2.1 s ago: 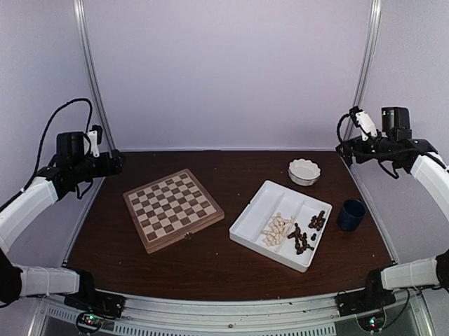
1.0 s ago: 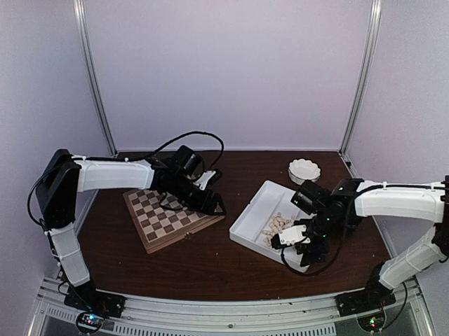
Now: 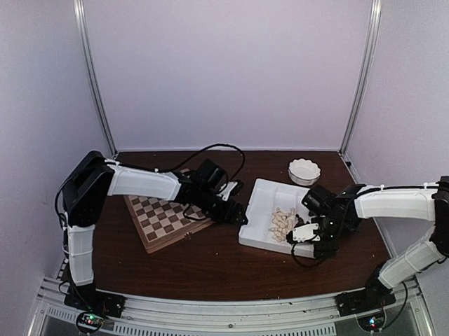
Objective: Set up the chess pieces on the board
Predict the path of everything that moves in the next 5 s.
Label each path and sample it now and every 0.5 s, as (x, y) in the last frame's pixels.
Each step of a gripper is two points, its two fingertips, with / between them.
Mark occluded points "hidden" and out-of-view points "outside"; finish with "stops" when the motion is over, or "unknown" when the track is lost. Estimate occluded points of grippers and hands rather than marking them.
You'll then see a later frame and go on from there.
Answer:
wooden chessboard: (173, 209) (173, 209) (173, 209) (173, 210) (175, 224) (180, 249) (180, 249) (181, 249) (187, 248) (196, 247) (202, 246)
robot's left gripper: (234, 220)/(247, 223) (170, 173)/(188, 172) (162, 170)/(178, 167) (172, 174)/(185, 171) (174, 184)/(186, 184) (189, 208)/(200, 210) (131, 209)/(151, 208) (125, 255)/(144, 249) (148, 249)/(166, 243) (153, 234)/(172, 233) (158, 202)/(177, 204)
robot's right gripper: (317, 257)/(316, 234) (316, 250)/(314, 226) (313, 254)/(308, 230) (314, 255)/(309, 230) (311, 253)/(307, 228) (309, 253)/(306, 229) (307, 254)/(303, 230) (303, 250)/(299, 226) (304, 232)/(307, 216) (307, 218)/(312, 209) (316, 213)/(319, 208)

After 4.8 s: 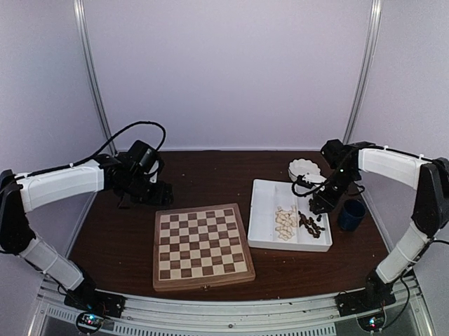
dark chess piece: (319, 218) (319, 218) (319, 218) (319, 218) (319, 218) (309, 211) hidden (239, 255) stops
robot's left gripper: (152, 199)/(173, 201) (161, 207)/(180, 207) (162, 207)/(180, 208) (161, 211)/(180, 211) (162, 212)/(180, 212) (161, 212)/(180, 213) (160, 209)/(178, 209) (157, 208)/(176, 209) (156, 210)/(175, 211) stops
robot's right gripper: (315, 213)/(319, 208) (320, 214)/(323, 209) (321, 218)/(323, 213) (321, 218)/(322, 216) (320, 217)/(321, 216) (313, 210)/(314, 208) (267, 223)/(267, 220) (245, 252)/(244, 250) (240, 253)/(239, 250) stops

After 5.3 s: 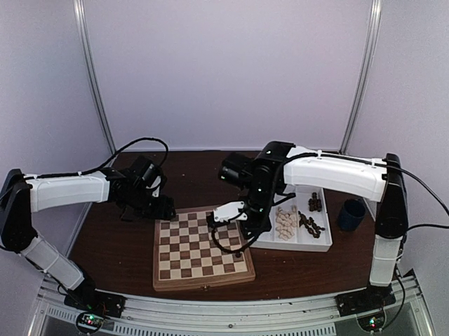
dark chess piece: (311, 231) (311, 231) (311, 231) (311, 231) (311, 231) (311, 231) (311, 231) (311, 231) (311, 231) (307, 227) (288, 216)
robot's left gripper: (156, 214)/(175, 215) (156, 214)/(175, 215) (156, 214)/(175, 215) (156, 214)/(175, 215) (158, 212)/(176, 213) (163, 207)/(181, 208) stops
robot's right gripper: (247, 239)/(246, 232) (239, 244)/(239, 244) (239, 250)/(239, 249) (240, 251)/(240, 251) (274, 206)/(275, 200) (303, 210)/(306, 205) (316, 228)/(318, 223) (317, 231)/(319, 226) (318, 234)/(320, 230) (321, 229)/(322, 227) (284, 214)/(285, 211)

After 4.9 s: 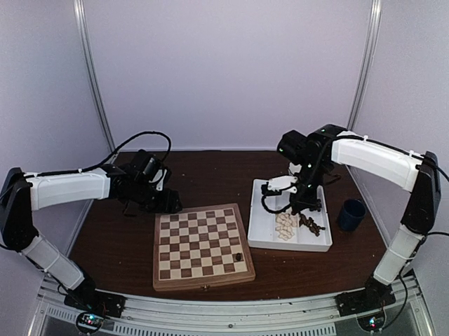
dark chess piece: (294, 213) (248, 240) (229, 255) stops
dark chess piece: (316, 232) (316, 232) (316, 232) (316, 232) (316, 232) (316, 232) (316, 232) (316, 232) (315, 231) (308, 219) (300, 208)
robot's left gripper: (164, 208)/(181, 208) (158, 205)/(176, 205) (157, 205)/(175, 206) (156, 207)/(175, 207) (155, 210)/(174, 211) (155, 210)/(174, 211) (161, 204)/(179, 205) (166, 200)/(184, 200) (167, 199)/(184, 199) (166, 199)/(184, 199) (179, 193)/(195, 192)
robot's right gripper: (295, 212)/(295, 209) (235, 239)/(234, 236) (230, 256)/(229, 253) (230, 259)/(229, 256) (228, 259)/(227, 255) (226, 256)/(223, 248) (289, 206)/(290, 199) (314, 227)/(316, 223) (316, 232)/(318, 228) (316, 238)/(319, 234) (319, 223)/(320, 220)

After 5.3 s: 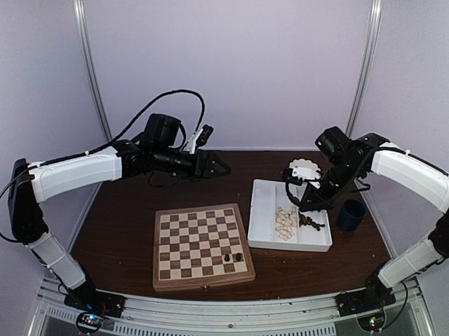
dark chess piece: (295, 200) (267, 196) (259, 192) (259, 192) (257, 194) (244, 206) (206, 243) (203, 250) (215, 255) (218, 259) (218, 259)
dark chess piece: (302, 222) (302, 222) (302, 222) (302, 222) (302, 222) (299, 220) (286, 213) stops
robot's left gripper: (218, 174)/(230, 172) (240, 178)/(249, 174) (248, 188)/(256, 186) (254, 190)/(258, 188) (256, 194)/(258, 193) (239, 197)/(241, 197) (204, 238)/(206, 240) (201, 246)/(203, 248) (214, 252)/(215, 254) (218, 255)/(219, 257) (217, 256)/(219, 258)
robot's right gripper: (301, 210)/(301, 207) (274, 209)/(274, 206) (269, 206)/(269, 203) (268, 206)/(268, 203) (268, 207)/(268, 204) (277, 220)/(277, 217) (289, 221)/(289, 218) stops

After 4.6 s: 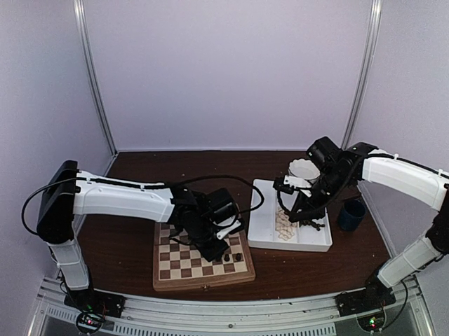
dark chess piece: (287, 213) (287, 213) (287, 213) (283, 208) (268, 200) (262, 203) (261, 197) (258, 180) (256, 164) (254, 152) (255, 151)
robot's left gripper: (218, 255)/(219, 257) (217, 256)/(219, 258) (215, 254)/(220, 260) (216, 227)/(224, 235) (250, 201)/(258, 202) (258, 204)/(262, 203) (259, 205)/(262, 204) (261, 205)/(263, 204) (247, 172)/(248, 170) (249, 154)/(250, 152) (249, 152)/(250, 150)
robot's right gripper: (291, 220)/(291, 217) (291, 220)/(291, 217) (291, 220)/(291, 217) (289, 214)/(290, 211) (268, 208)/(268, 205) (264, 212)/(264, 208) (265, 213)/(265, 210) (266, 213)/(265, 210) (287, 162)/(289, 159) (261, 149)/(259, 157) (259, 144)/(257, 151)

